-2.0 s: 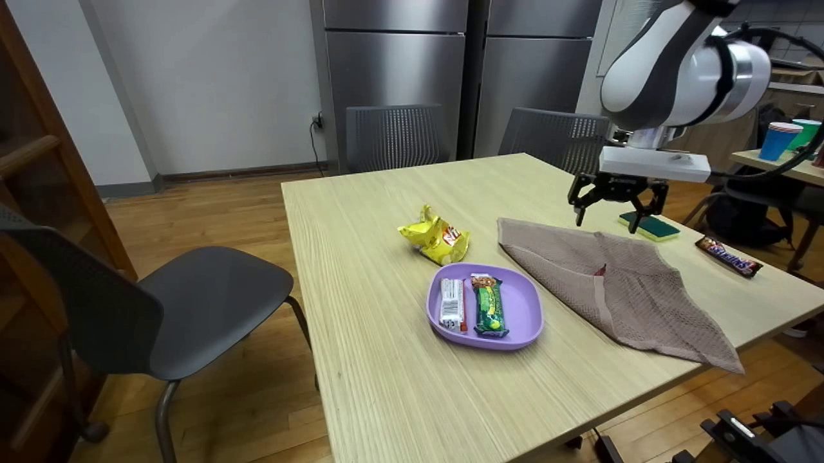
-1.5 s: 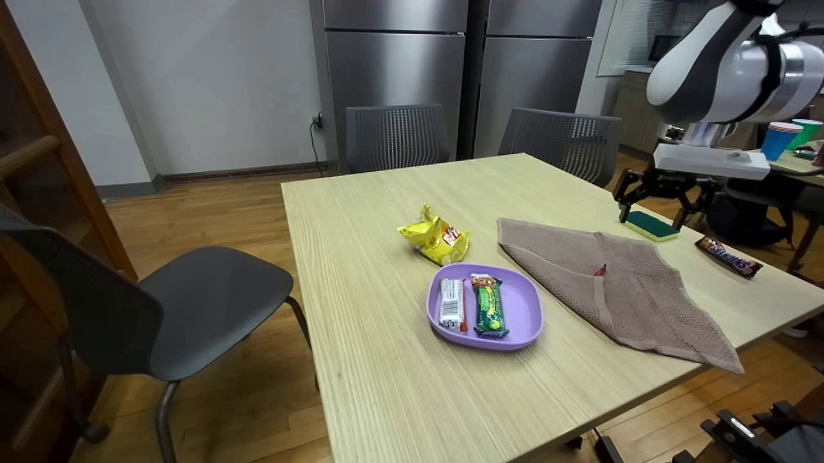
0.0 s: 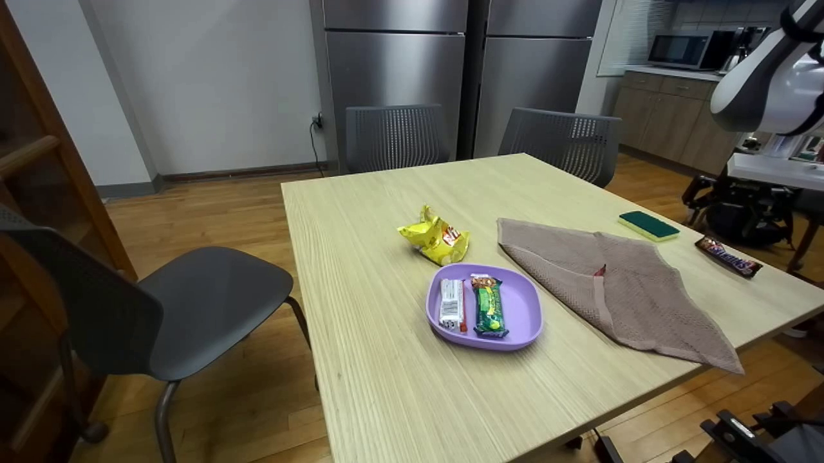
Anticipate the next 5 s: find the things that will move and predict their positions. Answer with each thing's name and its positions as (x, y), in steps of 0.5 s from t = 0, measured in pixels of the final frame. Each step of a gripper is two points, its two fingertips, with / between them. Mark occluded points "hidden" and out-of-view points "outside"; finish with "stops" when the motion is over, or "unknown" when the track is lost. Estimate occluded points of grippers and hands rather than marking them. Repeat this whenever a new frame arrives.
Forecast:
brown Snickers bar: (727, 257) (727, 257) (727, 257) (727, 257) (726, 257) (724, 249) (710, 239) (693, 232) (659, 237) (622, 243) (591, 253)
gripper: (743, 234)/(692, 226) (748, 244)/(697, 235) (747, 252)/(697, 243) (745, 256)/(695, 247) (733, 258)/(703, 252) (723, 254)/(716, 253) (712, 245)/(705, 243) (689, 237)/(683, 236) (655, 241)/(649, 240) (617, 246)/(610, 245) (587, 253)/(580, 253)

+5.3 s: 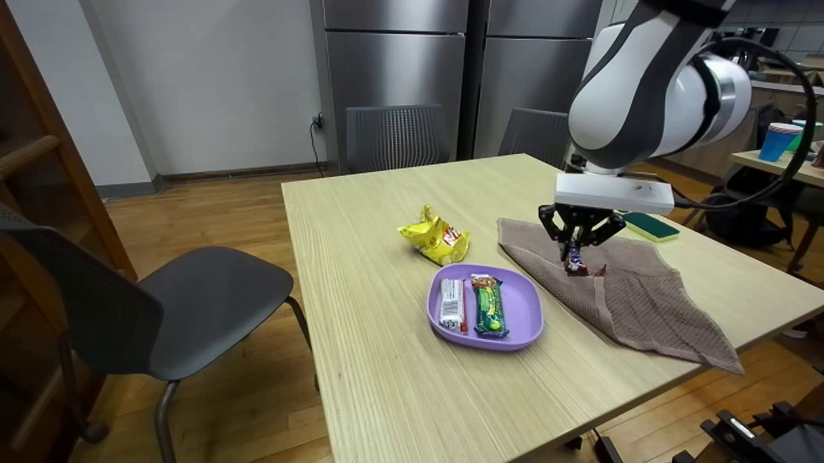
brown Snickers bar: (574, 258) (550, 267) (535, 277) (532, 290) (528, 299) (519, 307) stops
gripper: (571, 259)/(564, 258) (543, 267)/(535, 267) (533, 275)/(526, 275) (531, 288)/(523, 288) (527, 296)/(519, 297) (522, 299)/(513, 300) (535, 291)/(496, 294) (545, 274)/(493, 276) (560, 262)/(509, 262) (582, 255)/(533, 258) (590, 249)/(546, 255)

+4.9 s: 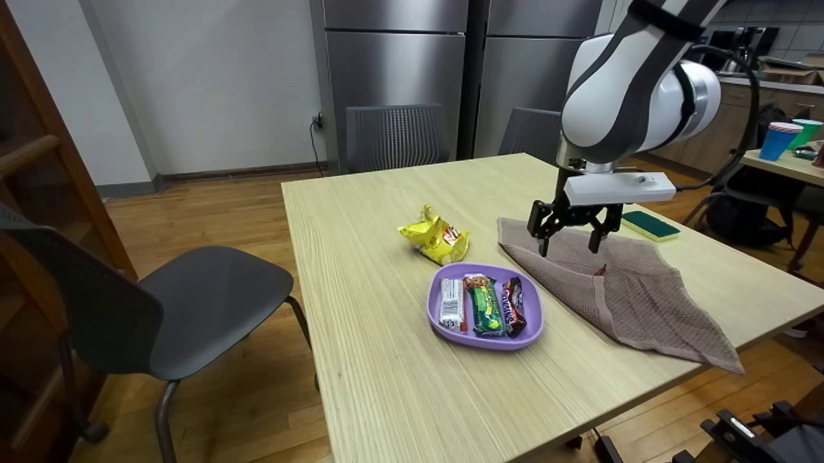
mauve-brown towel: (617, 287) (617, 287) (617, 287) (617, 287) (617, 287) (617, 287) (617, 287) (617, 287) (615, 287) (609, 287) (597, 289)
gripper: (590, 250)/(545, 255) (585, 248)/(544, 254) (572, 253)/(534, 260) (556, 253)/(519, 260) (544, 253)/(508, 260) (538, 253)/(502, 259) (529, 256)/(507, 260) (518, 254)/(517, 255) (517, 252)/(516, 252) (509, 248)/(508, 248) (494, 250)/(493, 250)

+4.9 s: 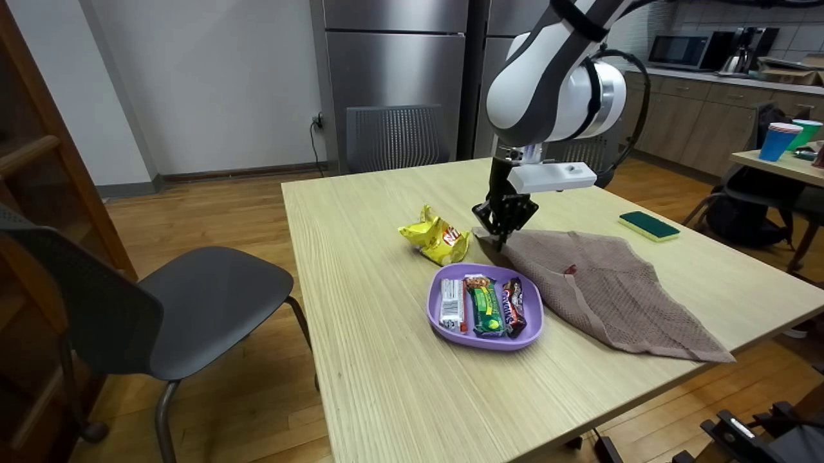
mauve-brown towel: (600, 288) (588, 292) (575, 295) (562, 300) (545, 307) (529, 315) (523, 319) (514, 320) stops
yellow chip bag: (435, 238) (431, 239) (426, 241) (422, 242) (418, 242) stops
gripper: (498, 249)/(497, 249) (482, 255)/(480, 255) (465, 262)/(464, 262) (449, 268)/(448, 269) (434, 279)/(433, 280) (418, 298)/(417, 298) (413, 307)/(411, 308) (432, 298)/(403, 314) (468, 285)/(422, 308) (498, 286)/(453, 304) (511, 290)/(465, 306)

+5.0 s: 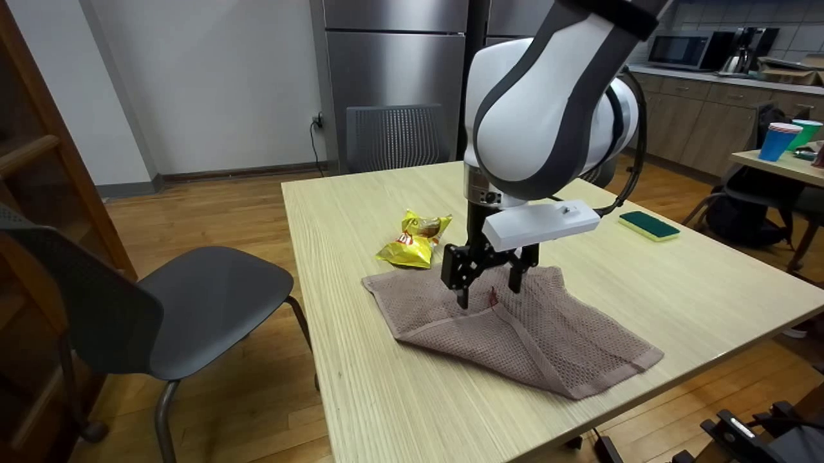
mauve-brown towel: (514, 320) (514, 320) (513, 321) (513, 321) (511, 325) (509, 328) (507, 332) (506, 334) stops
gripper: (511, 290)/(465, 306) (513, 298)/(467, 314) (503, 311)/(478, 320) (492, 317)/(490, 317) (488, 320)/(487, 321) (481, 348)/(480, 348) (479, 370)/(478, 371) (477, 380)/(476, 381) (479, 392)/(478, 393) (482, 394)/(475, 404) (492, 378)/(463, 412)

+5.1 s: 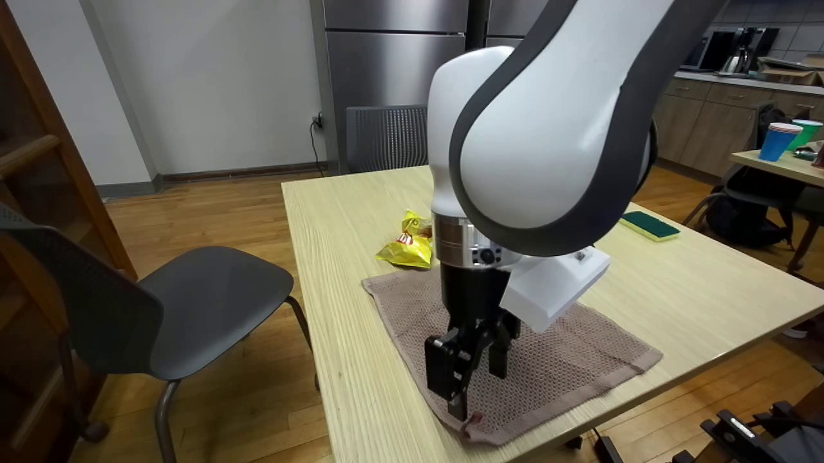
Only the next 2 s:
gripper: (494, 375)/(461, 413) (500, 351)/(459, 387) (507, 315)/(465, 340) (515, 287)/(472, 305) (525, 269)/(481, 284)

